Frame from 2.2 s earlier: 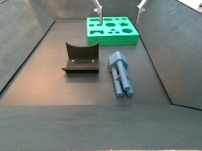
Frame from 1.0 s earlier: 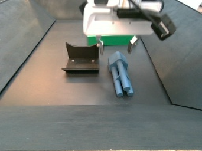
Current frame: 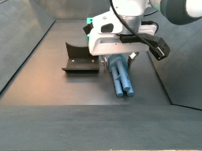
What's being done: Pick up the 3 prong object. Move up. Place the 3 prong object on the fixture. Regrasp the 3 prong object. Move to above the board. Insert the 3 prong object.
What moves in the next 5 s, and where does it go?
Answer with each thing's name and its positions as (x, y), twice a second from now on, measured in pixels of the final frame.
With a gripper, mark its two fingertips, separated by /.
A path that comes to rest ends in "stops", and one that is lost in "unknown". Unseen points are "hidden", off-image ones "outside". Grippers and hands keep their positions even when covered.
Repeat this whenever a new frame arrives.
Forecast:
blue three-prong object: (120, 73) (123, 72) (122, 71) (122, 63) (123, 53) (126, 37) (126, 21) (113, 15) (97, 13) (85, 13) (80, 16)
gripper: (106, 68)/(127, 66) (112, 67)/(122, 66) (112, 66)/(121, 65) (111, 59)/(121, 58) (112, 51)/(122, 51) (113, 36)/(124, 36) (115, 20)/(127, 20) (104, 16)/(117, 16) (92, 14)/(104, 15) (82, 13)/(95, 14) (76, 12)/(87, 12)

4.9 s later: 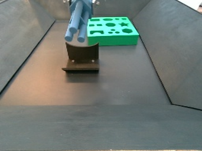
blue three-prong object: (79, 16) (81, 18) (83, 20) (84, 26) (84, 42) (84, 44) stops
gripper: (76, 12)/(87, 13) (77, 10)/(88, 10) (77, 8)/(89, 8) (78, 15)/(89, 14) (79, 33)/(89, 33) (79, 35)/(89, 35) (73, 33)/(94, 33) (69, 15)/(93, 15) outside outside outside

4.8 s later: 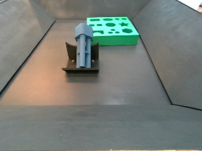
blue three-prong object: (84, 44) (84, 44) (84, 44) (84, 44) (84, 44) (84, 44) (84, 44) (84, 41) (84, 32) (84, 24) (86, 7)
gripper: outside outside outside outside outside outside (69, 19)/(93, 17) (71, 35)/(93, 33) (78, 34)/(88, 33) (79, 19)/(90, 18) outside

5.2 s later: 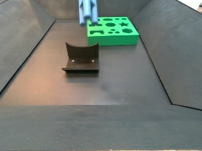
blue three-prong object: (87, 1) (89, 0) hidden hidden hidden hidden hidden (111, 0) (111, 2) (112, 6) (113, 10)
gripper: outside outside outside outside outside outside outside outside outside outside outside/(117, 0)

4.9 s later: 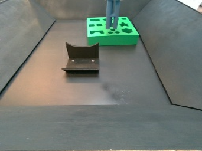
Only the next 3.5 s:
blue three-prong object: (113, 9) (114, 11) (116, 13) (116, 14) (116, 14) (116, 14) (115, 16) (114, 23)
gripper: outside outside/(118, 1) (113, 2)/(120, 4) (114, 3)/(120, 4) (113, 3)/(120, 5) (113, 3)/(120, 5) (114, 3)/(120, 5) (112, 12)/(118, 14)

